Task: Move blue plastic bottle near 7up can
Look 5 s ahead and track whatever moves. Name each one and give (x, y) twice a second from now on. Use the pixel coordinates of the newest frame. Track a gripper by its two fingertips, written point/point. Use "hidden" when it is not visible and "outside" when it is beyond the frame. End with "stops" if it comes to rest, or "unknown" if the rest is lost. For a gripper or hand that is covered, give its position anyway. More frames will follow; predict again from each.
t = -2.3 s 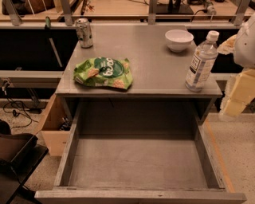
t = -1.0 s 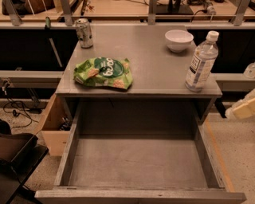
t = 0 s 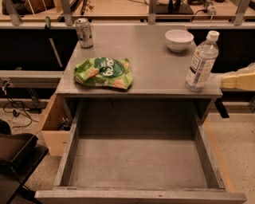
robot gripper with yellow fingers: (215, 81)/(253, 56) (212, 80)/(253, 50) (204, 74)/(245, 44) (196, 69)/(235, 41) (195, 68)/(232, 45) (195, 67)/(230, 48) (190, 67)/(224, 51) (190, 65)/(215, 53) (189, 62)/(206, 55) (190, 60)/(202, 54) (190, 60)/(201, 54)

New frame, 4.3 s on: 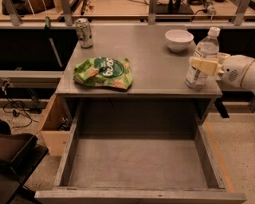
clear plastic water bottle: (202, 60) (202, 59) (202, 55) (200, 42) (192, 19) (174, 2) (152, 0) (140, 1) (131, 7) (124, 14) (117, 20)
robot gripper with yellow fingers: (190, 61)/(202, 55) (190, 60)/(201, 54) (191, 56)/(201, 50) (189, 43)/(200, 38) (182, 17)/(192, 15) (164, 0)/(173, 0) (142, 0)/(149, 0) (131, 0)/(136, 0) (122, 5)/(126, 3) (115, 13)/(119, 8) (108, 20)/(111, 16)

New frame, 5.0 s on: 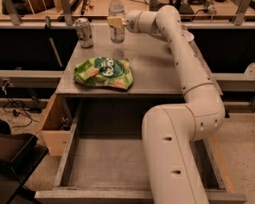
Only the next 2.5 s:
clear plastic water bottle: (117, 20) (110, 24) (108, 26) stops
robot gripper with yellow fingers: (108, 20)/(111, 16) (101, 25)/(104, 20) (100, 27)/(103, 22) (100, 28)/(104, 23) (99, 29)/(105, 22) (98, 30)/(108, 21)

